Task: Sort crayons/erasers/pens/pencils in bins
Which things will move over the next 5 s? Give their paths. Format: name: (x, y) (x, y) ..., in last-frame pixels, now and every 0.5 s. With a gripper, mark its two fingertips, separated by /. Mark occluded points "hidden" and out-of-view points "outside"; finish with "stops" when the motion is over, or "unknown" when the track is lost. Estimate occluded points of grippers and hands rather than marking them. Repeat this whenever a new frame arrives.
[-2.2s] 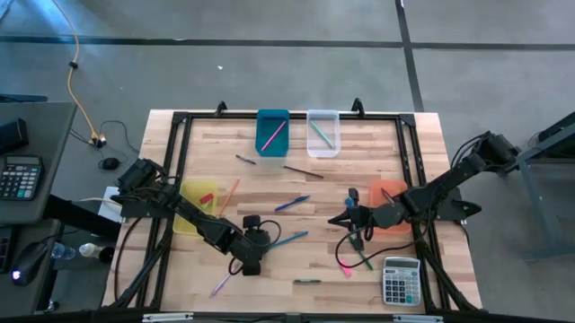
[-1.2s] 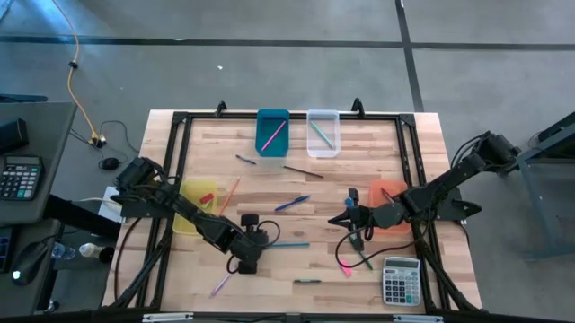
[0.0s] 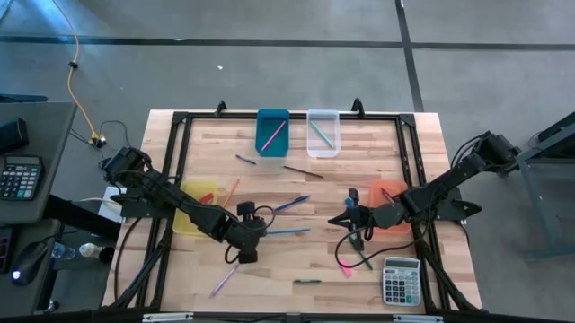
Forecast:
light blue pencil: (287, 231) (278, 227) (273, 183) (251, 141) (272, 132) (273, 135) stops
robot's left gripper: (263, 234)/(263, 234) (256, 231)/(256, 232) (259, 193)/(259, 193) (263, 146)/(263, 147) (264, 143)/(264, 143) (264, 140)/(267, 142) (269, 139)/(271, 141) (272, 160)/(272, 160) (270, 185)/(270, 185) (257, 181)/(257, 181) (247, 177)/(247, 177)
robot's right gripper: (328, 222)/(328, 222) (329, 221)/(329, 221) (329, 221)/(329, 221) (329, 221)/(329, 221) (330, 221)/(330, 221) (331, 224)/(331, 224) (331, 224)/(331, 224) (331, 222)/(331, 222) (325, 211)/(325, 211) (320, 202)/(320, 202) (304, 203)/(304, 203)

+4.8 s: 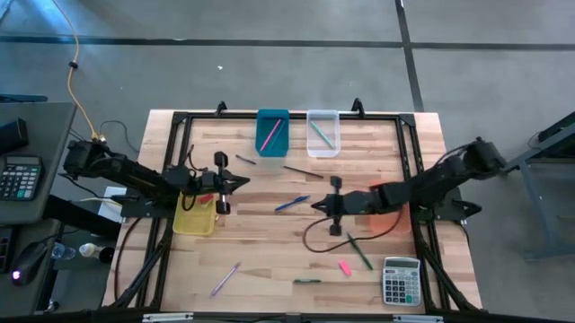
blue pen: (292, 203) (292, 203) hidden hidden hidden hidden hidden hidden hidden (323, 128) hidden
robot's right gripper: (311, 206)/(311, 206) (298, 206)/(297, 201) (292, 204)/(291, 197) (294, 205)/(293, 201) (294, 204)/(293, 200) (294, 202)/(294, 201) (297, 195)/(297, 194) (315, 157)/(315, 156) (325, 126)/(326, 126) (322, 129)/(323, 129) (322, 130)/(324, 129)

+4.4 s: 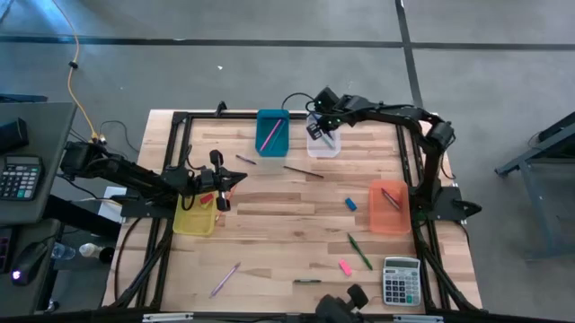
robot's right gripper: (321, 128)/(321, 127) (323, 130)/(324, 129) (322, 129)/(326, 126) (320, 135)/(320, 134) (340, 175)/(340, 175) (350, 217)/(350, 215) (357, 241)/(359, 234) (350, 274)/(356, 262) (345, 274)/(352, 263) (344, 274)/(348, 265) (344, 271)/(345, 266)

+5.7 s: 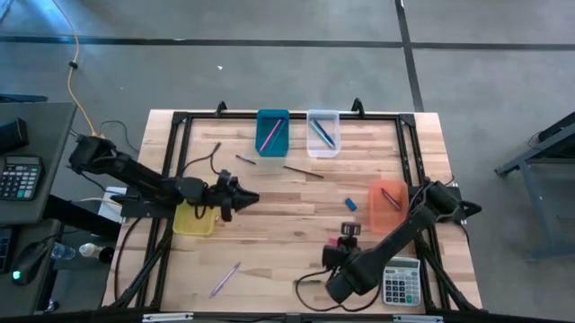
pink eraser: (336, 242) (318, 237) (312, 229) (313, 228) (313, 231) (313, 233) (311, 236) (308, 239) (304, 221) (257, 200) hidden
robot's left gripper: (260, 197)/(259, 200) (284, 224)/(283, 229) (304, 230)/(304, 235) (309, 224)/(309, 230) (308, 229)/(307, 235) (307, 231)/(306, 238) (308, 231)/(306, 239) (306, 240)/(305, 242) (305, 227)/(305, 227) (257, 199)/(257, 199) (207, 198)/(207, 198)
robot's right gripper: (340, 244)/(340, 240) (323, 238)/(323, 234) (316, 229)/(316, 226) (316, 231)/(315, 227) (317, 234)/(317, 230) (318, 238)/(318, 234) (317, 240)/(317, 236) (313, 242)/(313, 238) (315, 240)/(315, 231) (333, 224)/(333, 223) (320, 233)/(320, 233)

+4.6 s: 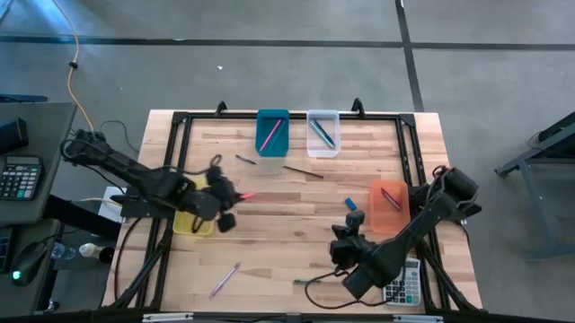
pink eraser: (245, 196) hidden hidden hidden hidden (193, 205) stops
robot's left gripper: (244, 197)/(244, 197) (201, 197)/(201, 197) (194, 198)/(194, 198) (195, 199)/(195, 199) (195, 201)/(197, 205) (208, 196)/(210, 203) (233, 182)/(233, 183) (235, 177)/(237, 182) (236, 179)/(238, 184) (242, 185)/(242, 186) (255, 184)/(255, 184)
robot's right gripper: (333, 226)/(333, 225) (318, 233)/(318, 233) stops

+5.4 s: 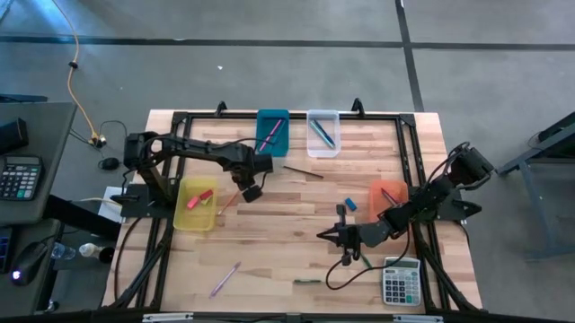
orange pencil: (233, 198) (231, 197) (234, 196) (256, 205) (261, 217) hidden (267, 206) (278, 207) (280, 208) (285, 213) (287, 214)
robot's left gripper: (243, 181)/(245, 184) (240, 182)/(243, 187) (248, 189)/(248, 189) (274, 199)/(274, 199) (283, 212)/(283, 212) (290, 217)/(290, 217) (264, 204)/(264, 206) (257, 204)/(257, 209) (263, 210)/(263, 210) (270, 214)/(270, 214) (273, 213)/(273, 213)
robot's right gripper: (317, 236)/(317, 236) (317, 236)/(317, 236) (317, 236)/(317, 236) (317, 237)/(317, 237) (318, 237)/(318, 237) (314, 223)/(314, 218) (311, 225)/(311, 215) (309, 225)/(309, 215) (309, 215)/(309, 205) stops

